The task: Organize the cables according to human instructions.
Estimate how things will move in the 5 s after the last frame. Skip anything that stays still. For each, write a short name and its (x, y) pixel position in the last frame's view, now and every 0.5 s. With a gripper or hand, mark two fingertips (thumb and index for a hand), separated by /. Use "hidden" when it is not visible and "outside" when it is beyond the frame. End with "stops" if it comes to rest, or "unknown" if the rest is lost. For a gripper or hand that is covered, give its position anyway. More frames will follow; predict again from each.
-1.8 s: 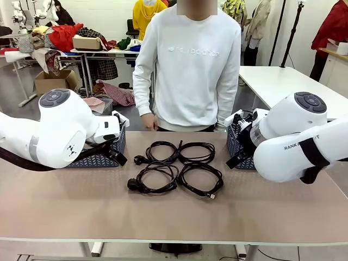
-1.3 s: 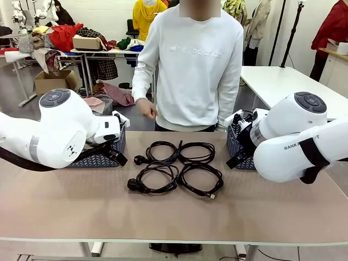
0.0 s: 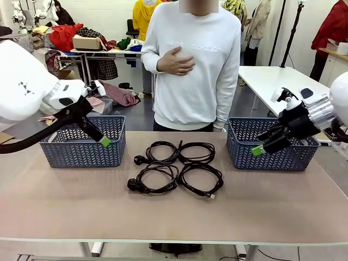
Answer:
hand on the left: (181, 47)/(194, 57) (149, 89)/(148, 99) (126, 101)/(122, 113) (103, 113)/(96, 126) (103, 115)/(96, 128) (101, 116)/(94, 129) (99, 119)/(92, 132) stops
robot's left gripper: (107, 144)/(99, 132) (104, 141)/(95, 131) (104, 142)/(96, 131) (104, 142)/(96, 131) (104, 142)/(96, 131) (108, 145)/(101, 132) (125, 159)/(124, 141) (139, 172)/(141, 153) (140, 174)/(142, 155) (141, 177)/(143, 158) (146, 192)/(150, 173)

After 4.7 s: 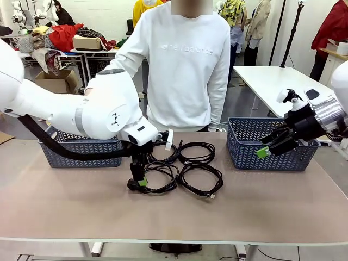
coiled black power cable: (154, 178) (154, 178) (154, 178) (154, 178) (154, 178) (154, 177) (152, 174) (147, 155) (133, 129) (130, 123) (126, 122)
hand on the left: (98, 120)/(91, 133) (100, 119)/(93, 132) (102, 116)/(94, 130) (103, 116)/(96, 130) (103, 116)/(96, 130) (107, 110)/(100, 123) (118, 96)/(113, 107) (135, 99)/(133, 108) (147, 127)/(143, 134) (149, 132)/(145, 139) (148, 133)/(145, 140)
robot's left gripper: (143, 183)/(146, 164) (148, 196)/(152, 177) (151, 199)/(155, 181) (152, 201)/(156, 183) (153, 198)/(155, 188) (154, 195)/(154, 192) (151, 192)/(152, 189) (148, 168)/(149, 165) (133, 140)/(133, 137) (129, 136)/(129, 133) (129, 136)/(129, 133)

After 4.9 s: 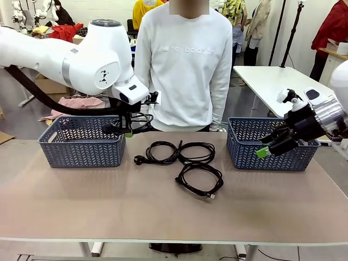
coiled black power cable: (129, 123) (112, 116) (100, 115) (97, 123) (95, 135) (94, 147) stops
robot's left gripper: (130, 136)/(130, 133) (114, 129)/(115, 126) (100, 126)/(100, 123) (98, 128)/(98, 125) (97, 130)/(97, 124) (96, 130)/(96, 117) (95, 132)/(96, 117) (97, 133)/(97, 118) (99, 133)/(99, 119) (120, 137)/(118, 122) (131, 155)/(130, 138)

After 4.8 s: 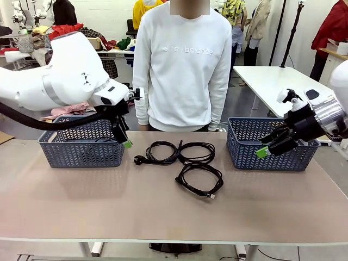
hand on the left: (148, 134)/(144, 141) (147, 135)/(143, 142) (146, 136)/(143, 143) (144, 136)/(140, 143) (141, 137)/(138, 144) (140, 136)/(136, 144) (142, 136)/(138, 144) (146, 136)/(142, 143) (148, 136)/(144, 143) stops
hand on the right: (209, 139)/(212, 146) (211, 136)/(214, 143) (213, 134)/(217, 141) (227, 121)/(233, 130) (244, 106)/(253, 118) (252, 109)/(262, 124) (254, 112)/(263, 127) (256, 111)/(264, 127) (258, 110)/(266, 126) stops
robot's left gripper: (129, 146)/(128, 131) (130, 167)/(131, 150) stops
robot's right gripper: (261, 144)/(257, 155) (260, 144)/(257, 155) (260, 144)/(257, 155) (260, 144)/(257, 155) (260, 144)/(257, 155) (260, 144)/(257, 155) (260, 144)/(257, 155) (257, 146)/(253, 157) (240, 153)/(232, 166) (220, 164)/(211, 179) (215, 166)/(206, 181)

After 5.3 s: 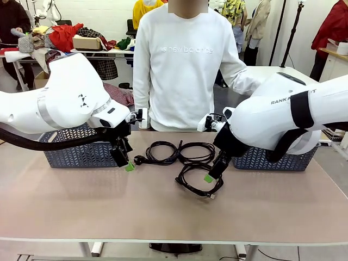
coiled black USB cable: (200, 180) (200, 180) (200, 180) (200, 180) (200, 180) (200, 180) (200, 180) (198, 180) (194, 179) (199, 171) (220, 148)
hand on the right: (259, 110)/(268, 126) (259, 110)/(267, 126) (259, 110)/(267, 126) (259, 110)/(267, 126) (260, 110)/(268, 125) (260, 110)/(268, 125) (260, 110)/(269, 125) (260, 110)/(268, 125) (257, 108)/(265, 122) (244, 98)/(250, 109) outside
robot's right gripper: (215, 166)/(206, 181) (211, 170)/(202, 184) (199, 176)/(191, 191) (199, 179)/(190, 193) (196, 182)/(186, 196) (197, 184)/(187, 198) (193, 188)/(186, 198) (191, 193)/(189, 196) (189, 195)/(188, 197) (194, 185)/(193, 188) (221, 160)/(221, 163)

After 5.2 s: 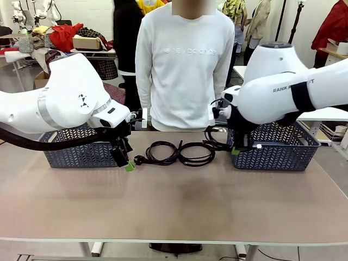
coiled black USB cable: (229, 139) (236, 132) (233, 129) (235, 129) (240, 123) (247, 113) (257, 106) (266, 109) (269, 122) (268, 139) (268, 145)
blue plastic basket: (272, 144) (277, 142) (280, 140) stops
robot's right gripper: (232, 153)/(232, 155) (245, 141)/(246, 143) (239, 141)/(239, 143) (241, 141)/(242, 143) (236, 142)/(237, 144) (238, 127)/(239, 129) (265, 116)/(266, 118) (273, 120)/(274, 122) (273, 123)/(274, 126) (273, 120)/(275, 130) (272, 113)/(276, 128)

